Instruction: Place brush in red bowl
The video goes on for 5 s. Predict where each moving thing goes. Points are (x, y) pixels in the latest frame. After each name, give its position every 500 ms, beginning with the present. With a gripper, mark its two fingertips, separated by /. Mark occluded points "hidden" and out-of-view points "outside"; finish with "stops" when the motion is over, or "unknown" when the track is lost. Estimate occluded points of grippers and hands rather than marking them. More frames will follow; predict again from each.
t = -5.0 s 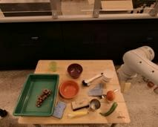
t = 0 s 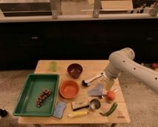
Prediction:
robot's right gripper: (107, 90)/(104, 74) (106, 89)/(104, 73) (104, 88)/(102, 72) (103, 86)/(102, 71) (102, 85)/(101, 70) (102, 85)/(102, 70) (101, 83)/(102, 68) (100, 83)/(101, 68) stops

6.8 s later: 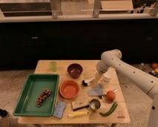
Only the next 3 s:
robot's right gripper: (95, 82)/(96, 69) (94, 83)/(95, 70) (94, 84)/(94, 71) (94, 84)/(93, 71) (94, 84)/(94, 72) (94, 84)/(94, 73) (94, 80)/(94, 77)

